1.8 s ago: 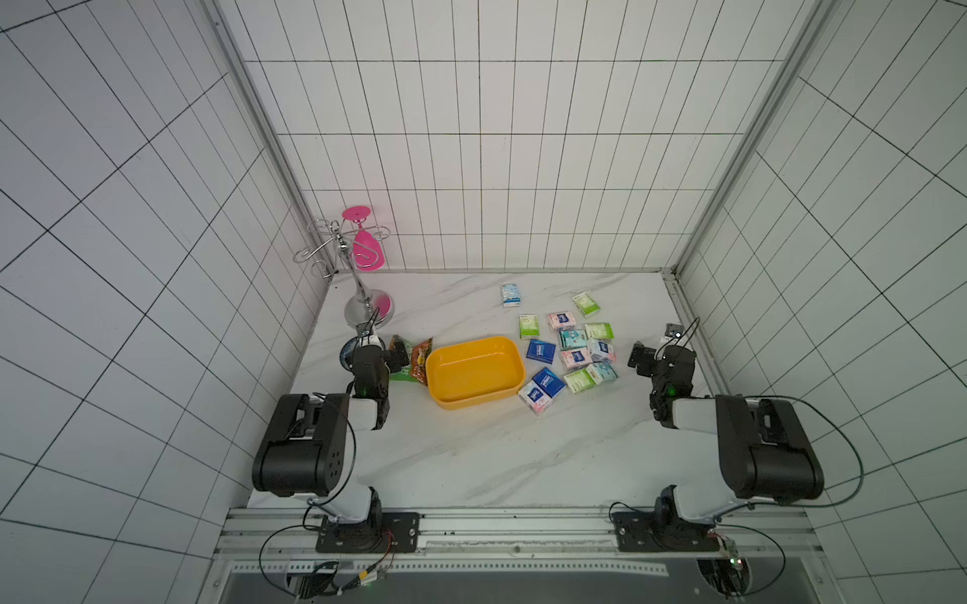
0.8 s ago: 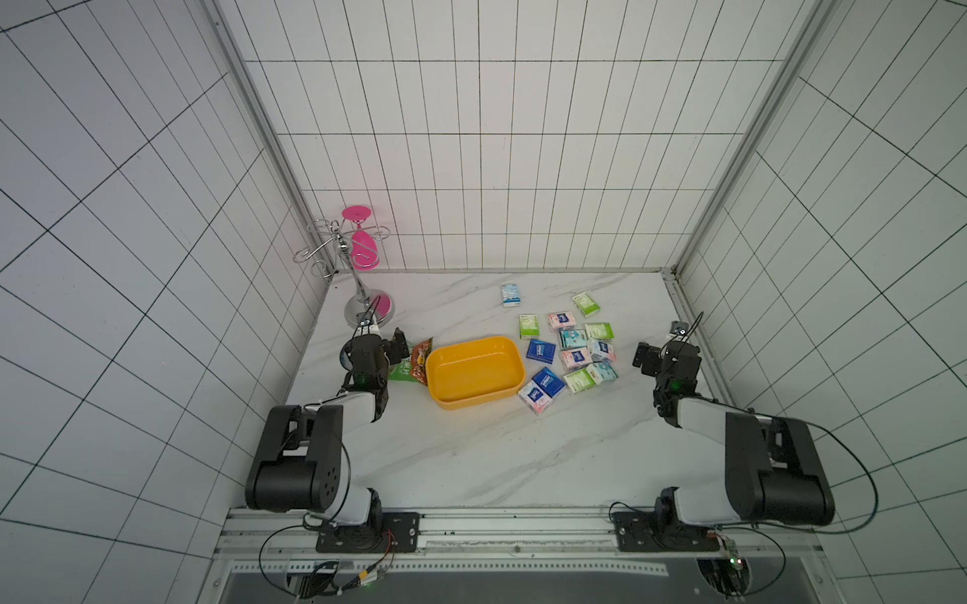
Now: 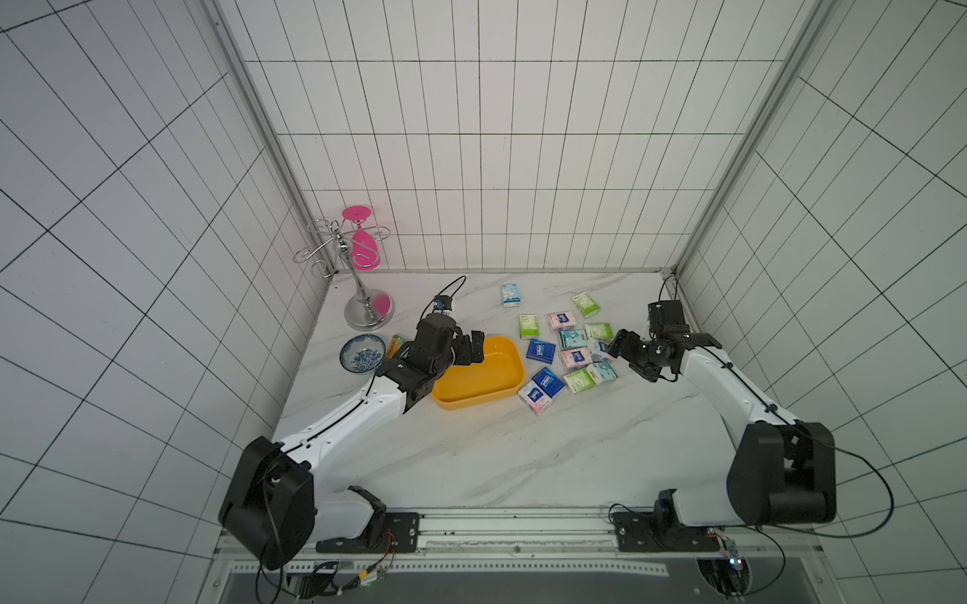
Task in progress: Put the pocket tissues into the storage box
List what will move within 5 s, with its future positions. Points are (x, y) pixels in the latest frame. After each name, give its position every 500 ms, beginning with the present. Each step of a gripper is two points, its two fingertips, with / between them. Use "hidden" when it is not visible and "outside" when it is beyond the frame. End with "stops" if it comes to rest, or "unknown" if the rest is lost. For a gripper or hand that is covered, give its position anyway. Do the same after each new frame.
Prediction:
teal tissue pack: (603, 371) (603, 371) (603, 371) (603, 371) (604, 373) (585, 361) (515, 355) (500, 356) stops
robot's left gripper: (445, 335)/(482, 335) (415, 337)/(451, 327) (397, 350)/(432, 335) (393, 354)/(428, 339) (393, 356)/(428, 340) (391, 359)/(424, 341) (393, 365)/(423, 345) (393, 380)/(425, 360) (395, 377)/(428, 358) (404, 371)/(434, 352) (412, 358)/(442, 340)
robot's right gripper: (608, 349)/(633, 366) (599, 366)/(612, 396) (605, 361)/(612, 390) (597, 364)/(603, 383) (600, 369)/(604, 379) (588, 354)/(596, 362) (512, 354)/(522, 354) (495, 356)/(504, 355) (495, 352)/(513, 349) (528, 339)/(548, 337) (564, 362)/(587, 371)

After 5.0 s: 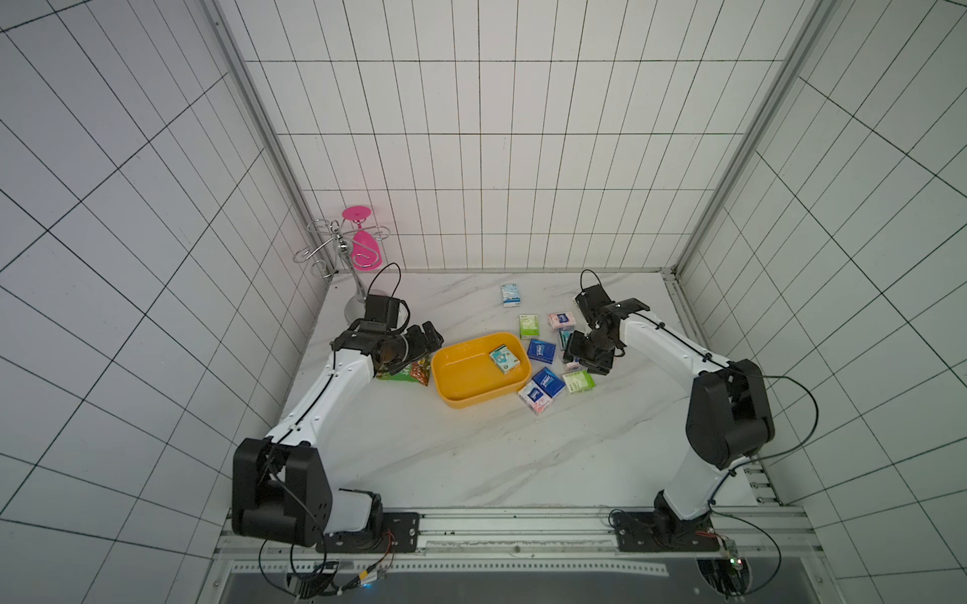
green tissue pack: (579, 381) (579, 381) (579, 381) (579, 381) (581, 382) (574, 365) (562, 349) (539, 353) (517, 356) stops
robot's right gripper: (564, 362)/(587, 371) (571, 371)/(589, 394) (575, 364)/(589, 388) (574, 372)/(588, 394) (574, 377)/(585, 394) (581, 371)/(595, 382) (542, 341)/(558, 341) (502, 351)/(516, 346) (502, 355)/(516, 348) (501, 350)/(521, 340) (529, 374)/(551, 362)

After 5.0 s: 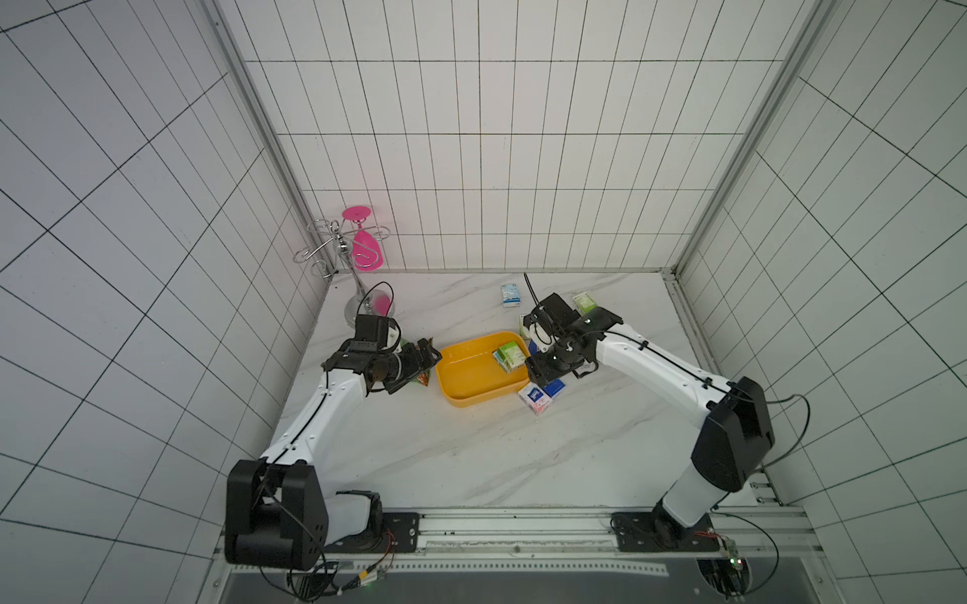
pink tissue pack: (535, 397) hidden hidden hidden hidden hidden (526, 379) (498, 359) (487, 360) stops
robot's right gripper: (530, 379)/(553, 367) (525, 406)/(548, 391) (526, 405)/(547, 389) (525, 406)/(544, 392) (526, 411)/(542, 399) (531, 410)/(545, 401) (529, 398)/(544, 391) (490, 366)/(504, 360) (478, 369)/(492, 363) (477, 366)/(497, 359) (488, 347)/(509, 340)

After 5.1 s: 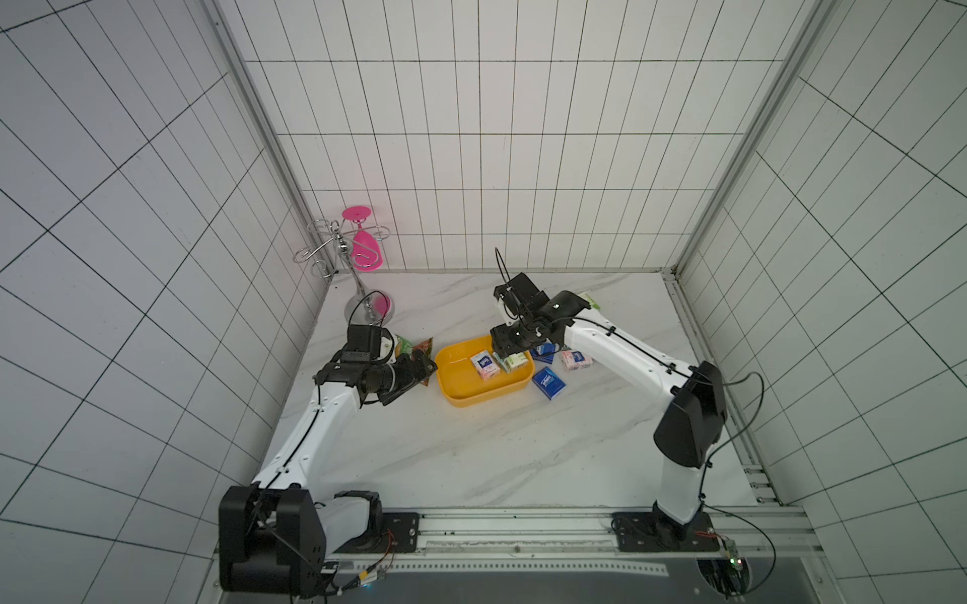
dark blue tissue pack: (548, 382) (548, 382) (548, 382) (548, 382) (548, 382) hidden (532, 361) (499, 355) (490, 355) stops
robot's right gripper: (495, 347)/(516, 340) (552, 383)/(576, 374) (543, 393)/(568, 380) (541, 396)/(564, 382) (544, 391)/(559, 383) (554, 394)/(568, 388) (525, 372)/(541, 368) (486, 360)/(500, 356) (482, 361)/(499, 356) (485, 350)/(506, 343) (539, 324)/(555, 323)

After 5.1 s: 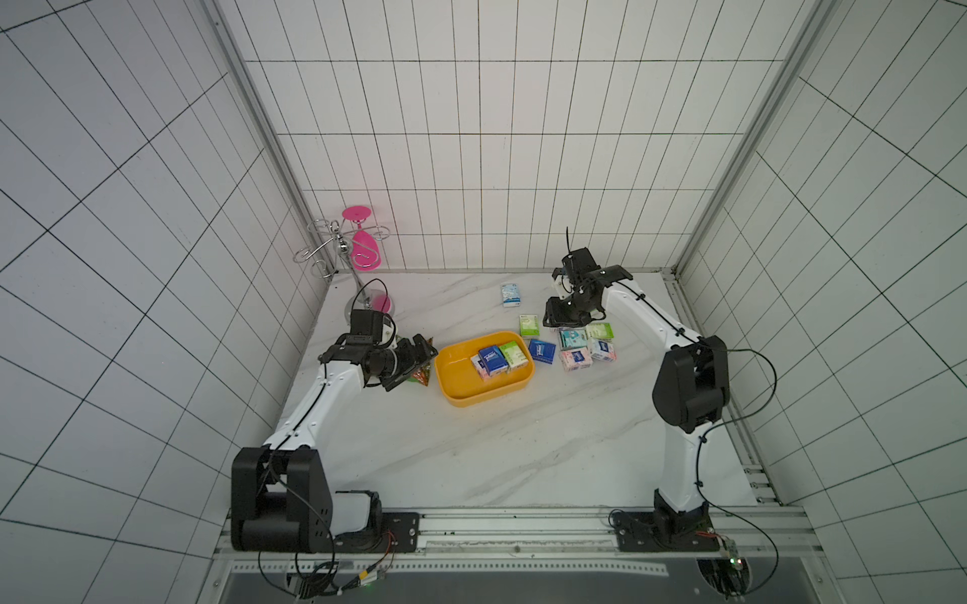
dark blue tissue pack: (541, 350) (541, 350) (541, 350) hidden hidden hidden hidden hidden hidden (516, 358) (514, 361)
robot's right gripper: (543, 324)/(557, 324) (536, 339)/(551, 340) (534, 340)/(550, 341) (536, 357)/(556, 357) (531, 367)/(552, 365) (533, 380)/(555, 375) (535, 374)/(554, 370) (544, 366)/(558, 363) (520, 359)/(534, 357) (511, 367)/(525, 366) (507, 367)/(528, 365)

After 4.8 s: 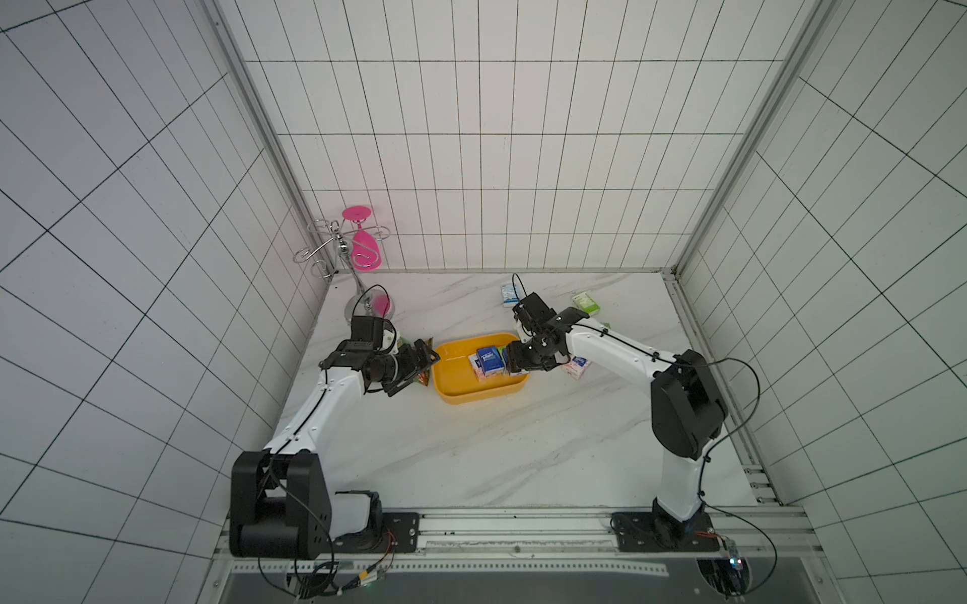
pink tissue pack: (577, 362) (577, 362) (577, 362) (577, 362) (577, 362) (577, 362) (578, 363) (583, 360) (582, 348) (562, 333) (521, 340)
robot's left gripper: (412, 379)/(438, 358) (412, 379)/(438, 357) (412, 379)/(438, 358) (413, 379)/(438, 358) (431, 378)/(457, 359) (433, 376)/(458, 357) (424, 374)/(449, 354) (422, 375)/(447, 354) (434, 377)/(459, 359) (451, 379)/(477, 363) (413, 363)/(436, 341)
robot's right gripper: (507, 368)/(527, 366) (513, 366)/(531, 363) (506, 378)/(522, 376) (520, 365)/(542, 360) (564, 340)/(592, 349) (566, 345)/(594, 364) (570, 357)/(587, 368) (577, 356)/(592, 363) (584, 337)/(602, 344) (565, 324)/(582, 329) (504, 328)/(520, 327)

